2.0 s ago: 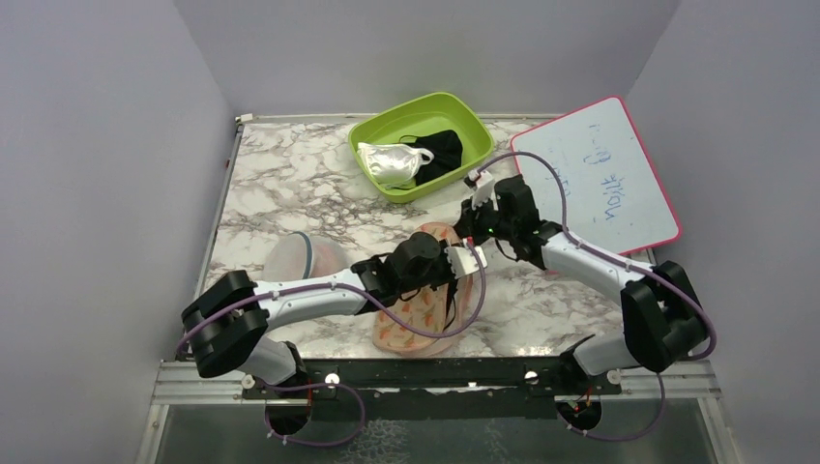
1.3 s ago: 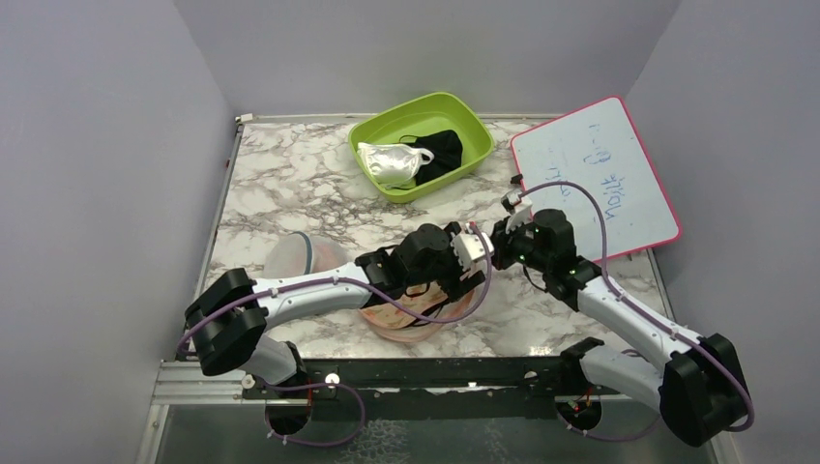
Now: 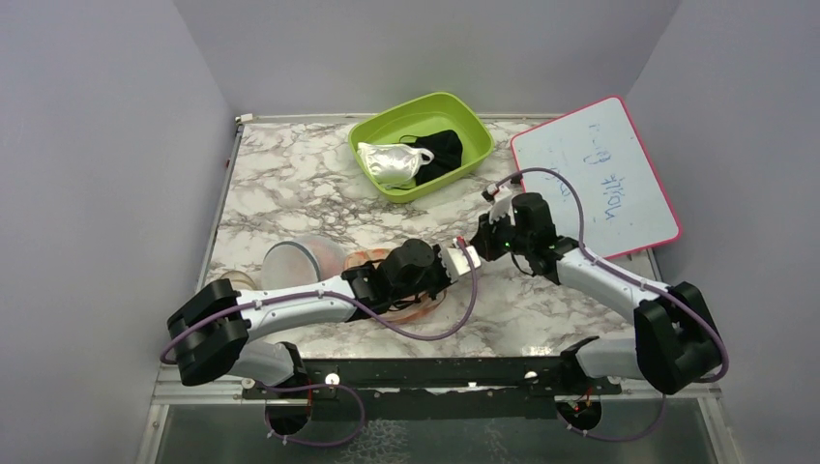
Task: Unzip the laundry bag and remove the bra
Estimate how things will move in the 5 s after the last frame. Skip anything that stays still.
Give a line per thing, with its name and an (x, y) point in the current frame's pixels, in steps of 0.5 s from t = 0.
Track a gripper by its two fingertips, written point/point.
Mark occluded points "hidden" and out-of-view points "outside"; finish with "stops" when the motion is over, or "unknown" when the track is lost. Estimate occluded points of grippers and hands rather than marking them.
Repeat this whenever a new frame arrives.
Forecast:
peach patterned mesh laundry bag: (405, 282) (408, 287) (411, 292) (414, 295) (418, 290) (416, 287) (423, 289) stops
robot's left gripper: (459, 268)/(461, 272) (465, 270)/(466, 273) (469, 270)/(471, 274) (470, 265)/(472, 268) (466, 249)/(469, 252) (463, 242)/(469, 246) (439, 237)/(468, 261) (440, 280)/(458, 312) (426, 298)/(438, 325) (424, 300)/(434, 319) (426, 298)/(437, 316)
robot's right gripper: (468, 244)/(469, 243) (461, 242)/(463, 242) (449, 246)/(450, 246) (448, 242)/(452, 239) (472, 226)/(500, 223) (491, 223)/(522, 222) (484, 230)/(514, 226) (480, 234)/(508, 229) stops

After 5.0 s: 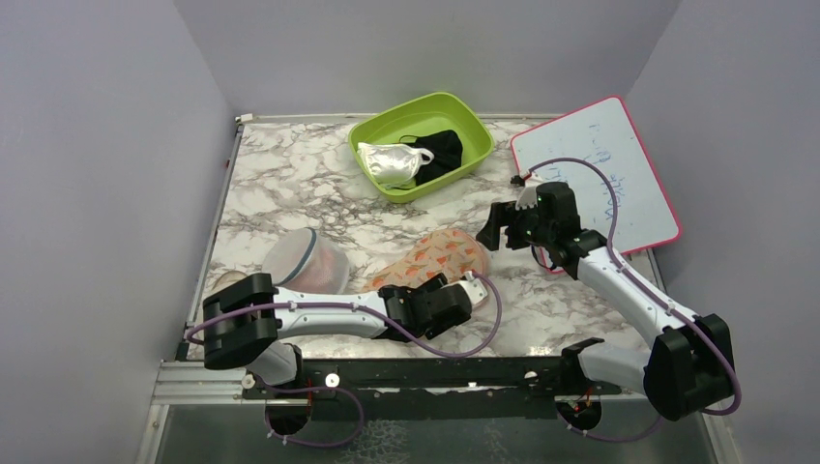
peach patterned mesh laundry bag: (425, 283) (425, 283) (424, 282) (419, 271) (411, 261) stops
robot's left gripper: (426, 298)/(437, 316) (430, 304)/(433, 309) (423, 265)/(426, 268) (384, 218)/(388, 220) (354, 211)/(358, 212) (343, 206)/(378, 212) (391, 224)/(424, 241) (420, 259)/(446, 284) (415, 274)/(437, 300) (415, 289)/(430, 302) (423, 295)/(427, 298)
robot's right gripper: (478, 236)/(504, 231) (478, 237)/(504, 232) (482, 229)/(511, 225) (476, 231)/(503, 227) (467, 248)/(490, 243) (470, 259)/(491, 256) (470, 251)/(489, 250) (465, 250)/(479, 249) (465, 252)/(477, 251) (463, 253)/(474, 252) (463, 257)/(471, 256)

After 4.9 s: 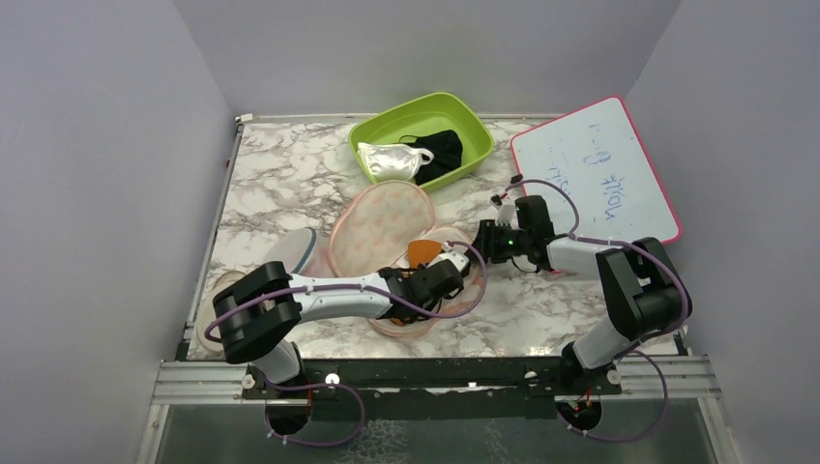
peach patterned mesh laundry bag: (407, 260) (407, 260) (407, 260) (407, 260) (407, 261) (407, 260) (406, 259) (406, 259) (406, 259) (412, 263) (417, 274)
orange bra with black straps: (419, 279) (427, 269) (419, 258) (412, 164) (424, 113) (451, 112) (449, 127) stops
robot's left gripper: (422, 296)/(427, 301) (424, 279)/(427, 281) (421, 245)/(425, 247) (415, 144)/(419, 145) (431, 88)/(435, 89) (444, 79)/(451, 81) (386, 130)/(422, 143) (322, 159)/(359, 161) (343, 199)/(366, 199) (370, 216)/(373, 217) (400, 240)/(402, 242)
robot's right gripper: (463, 257)/(472, 257) (462, 258)/(472, 258) (462, 250)/(484, 247) (469, 235)/(496, 229) (473, 235)/(500, 229) (477, 238)/(505, 232) (475, 241)/(503, 236) (470, 246)/(496, 240) (470, 247)/(496, 241) (469, 239)/(495, 232) (472, 233)/(499, 225)

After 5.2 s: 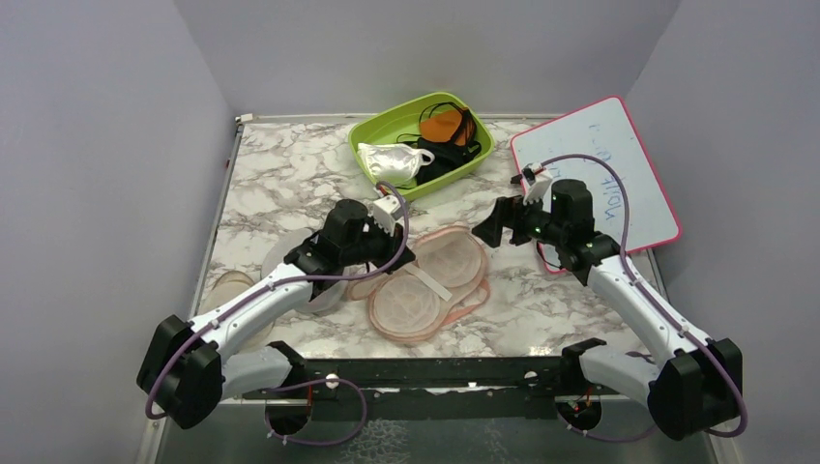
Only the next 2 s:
robot's left gripper: (413, 253)/(416, 255) (434, 275)/(437, 277) (436, 284)/(454, 300) (373, 148)/(415, 161) (258, 116)/(317, 122)
robot's right gripper: (474, 229)/(502, 222) (480, 214)/(510, 205) (479, 216)/(509, 207) (492, 192)/(526, 180) (558, 162)/(606, 140)

